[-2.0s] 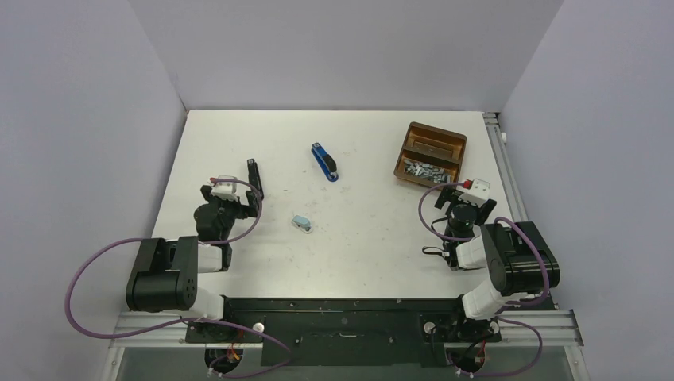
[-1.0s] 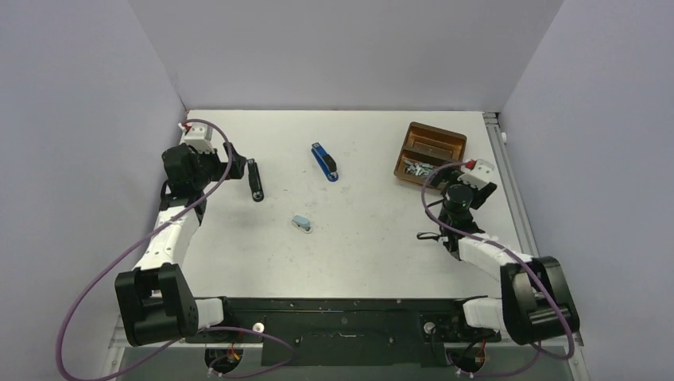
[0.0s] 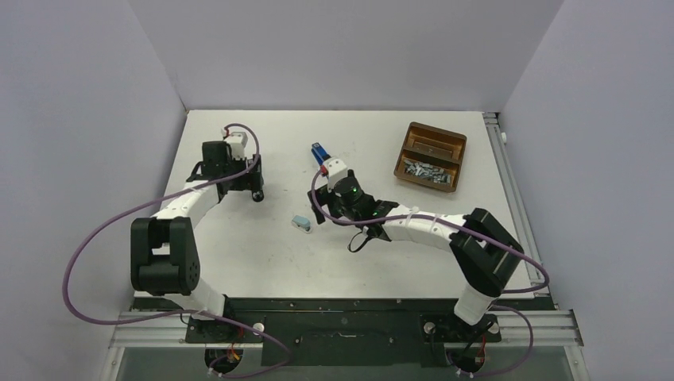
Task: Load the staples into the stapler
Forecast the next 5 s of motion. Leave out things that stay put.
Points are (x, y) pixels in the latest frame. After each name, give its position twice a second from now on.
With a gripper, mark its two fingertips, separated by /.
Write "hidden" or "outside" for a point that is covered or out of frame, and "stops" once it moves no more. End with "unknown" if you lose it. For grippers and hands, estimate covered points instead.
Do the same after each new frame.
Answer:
black stapler: (255, 180) (257, 183) (269, 198) (276, 215) (279, 225) (277, 232) (278, 233) (277, 235) (273, 238) (270, 245) (270, 249)
robot's left gripper: (238, 181)/(263, 181) (253, 182)/(262, 182) (262, 195)/(268, 196) (267, 214)/(273, 214) (268, 220)/(274, 219) (263, 222)/(269, 221) (264, 226)/(270, 223) (259, 222)/(264, 219) (251, 223)/(257, 219) (238, 200)/(238, 200) (235, 204)/(235, 204)
robot's right gripper: (314, 205)/(337, 193) (301, 221)/(321, 205) (296, 221)/(316, 205) (291, 231)/(311, 213) (283, 245)/(305, 224) (268, 248)/(290, 228) (272, 251)/(285, 238) (284, 246)/(288, 243) (290, 259)/(293, 255) (294, 268)/(296, 265) (298, 271)/(303, 265)

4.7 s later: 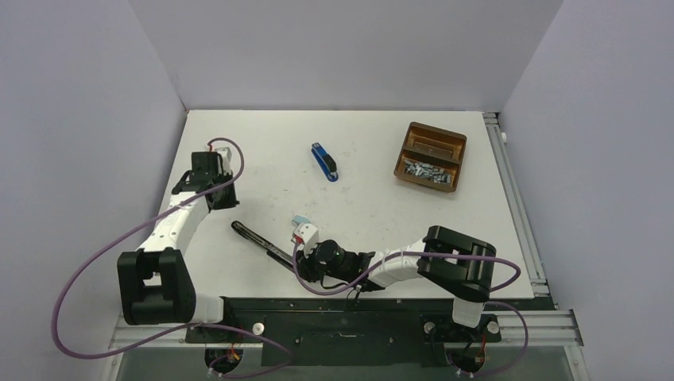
black stapler: (269, 248) (272, 250) (278, 247) (288, 240) (298, 233) stops
small light blue stapler: (302, 223) (302, 223) hidden hidden hidden hidden (305, 221) hidden hidden hidden (332, 227)
robot's left gripper: (236, 203)/(236, 203) (238, 198)/(245, 198) (236, 199)/(249, 201) (226, 191)/(239, 191) (226, 191)/(239, 191) (226, 189)/(239, 189) (229, 187)/(242, 187) (230, 188)/(242, 188) (230, 188)/(243, 188) (245, 190)/(257, 191) (272, 201)/(288, 212)
robot's right gripper: (294, 268)/(296, 265) (303, 270)/(311, 261) (286, 272)/(298, 255) (280, 253)/(283, 250) (299, 241)/(303, 239) (290, 248)/(309, 236) (308, 224)/(328, 213) (301, 225)/(319, 214) (306, 223)/(311, 220) (324, 225)/(328, 222) (324, 239)/(342, 226)

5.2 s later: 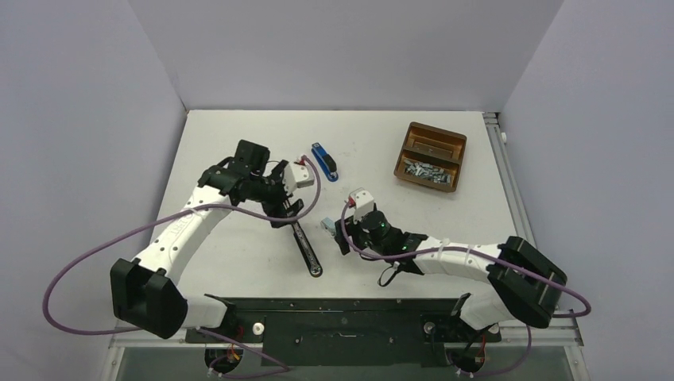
robot's left gripper: (290, 198)/(298, 221) (331, 223)/(322, 238) (340, 224)/(330, 235) (338, 230)/(335, 234) (349, 221)/(346, 225) (349, 227)/(346, 231) (348, 229)/(345, 233) (340, 219)/(338, 224) (331, 217)/(329, 221) (329, 221)/(326, 225) (327, 211)/(319, 229)
robot's right gripper: (336, 237)/(354, 227) (361, 236)/(377, 231) (364, 239)/(380, 236) (360, 240)/(376, 236) (351, 238)/(364, 233) (342, 241)/(350, 236) (343, 236)/(344, 235) (348, 236)/(350, 235) (350, 239)/(351, 238) (348, 242)/(350, 242) (342, 245)/(345, 244)

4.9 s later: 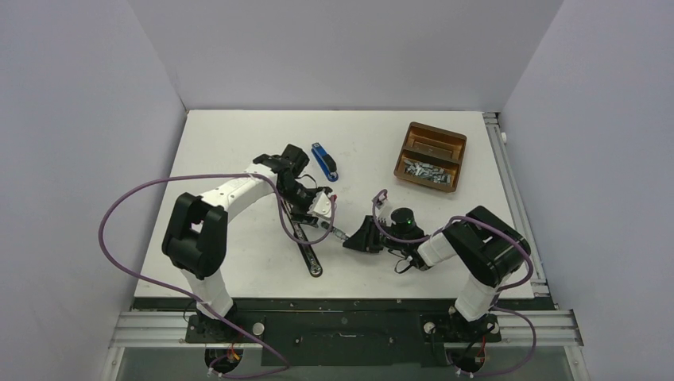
robot's left gripper: (327, 213)/(320, 227) (323, 192)/(316, 219) (309, 181)/(308, 210) (300, 180)/(303, 208) (276, 169)/(289, 193) (273, 173)/(287, 197) (274, 175)/(287, 199) (274, 174)/(287, 197) (274, 175)/(288, 198) (276, 176)/(289, 199) (279, 177)/(291, 202)
robot's right gripper: (344, 245)/(346, 245) (336, 236)/(339, 236) (333, 235)/(342, 234) (336, 230)/(351, 228) (316, 235)/(334, 229) (322, 232)/(335, 228) (320, 229)/(329, 225) (315, 231)/(332, 223) (327, 167)/(351, 161) (317, 168)/(339, 160) (321, 161)/(328, 159)

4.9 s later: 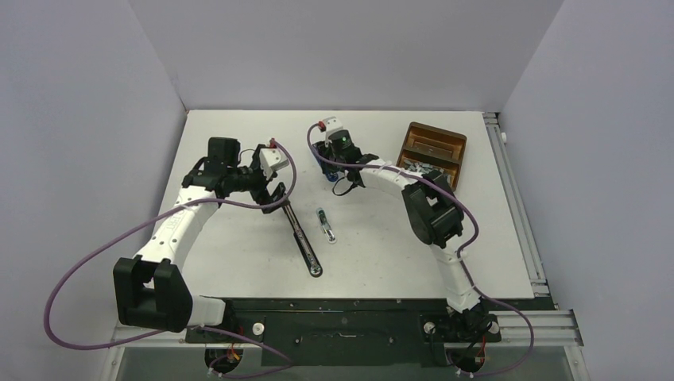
dark blue stapler: (325, 162) (340, 182) (343, 206) (344, 214) hidden hidden hidden hidden hidden hidden (358, 216)
robot's left gripper: (279, 177)/(291, 202) (284, 179)/(294, 206) (306, 184)/(309, 215) (326, 181)/(323, 211) (362, 211)/(343, 229) (360, 215)/(348, 223) (357, 221)/(351, 224) (361, 213)/(356, 217) (361, 217)/(356, 220) (362, 216)/(356, 220) (360, 209)/(355, 214)
robot's right gripper: (320, 161)/(328, 158) (337, 178)/(343, 175) (340, 212)/(347, 210) (349, 206)/(371, 201) (378, 223)/(396, 223) (384, 229)/(400, 230) (379, 231)/(395, 232) (374, 235)/(390, 235) (364, 228)/(376, 226) (364, 227)/(366, 227) (370, 227)/(371, 227)

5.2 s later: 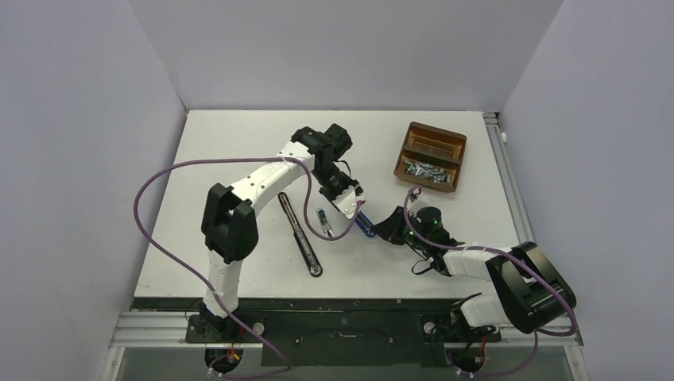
dark blue stapler: (358, 216) (354, 211) (350, 206) (350, 206) (351, 206) (351, 206) (350, 206) (349, 207) (347, 210) stops
robot's left gripper: (353, 202)/(348, 206) (342, 186)/(338, 191) (328, 166)/(325, 171) (326, 164)/(326, 164) (325, 154)/(324, 164) (303, 123)/(314, 147) (271, 136)/(292, 151) (244, 165)/(269, 176) (241, 181)/(266, 192) (245, 193)/(267, 208) (246, 183)/(269, 195)
robot's right gripper: (373, 229)/(374, 230) (373, 233)/(374, 233) (369, 238)/(370, 239) (366, 241)/(367, 241) (366, 242)/(367, 242) (362, 238)/(370, 239) (363, 216)/(382, 216) (339, 207)/(359, 203) (338, 213)/(345, 211) (334, 213)/(353, 207) (315, 221)/(336, 211)

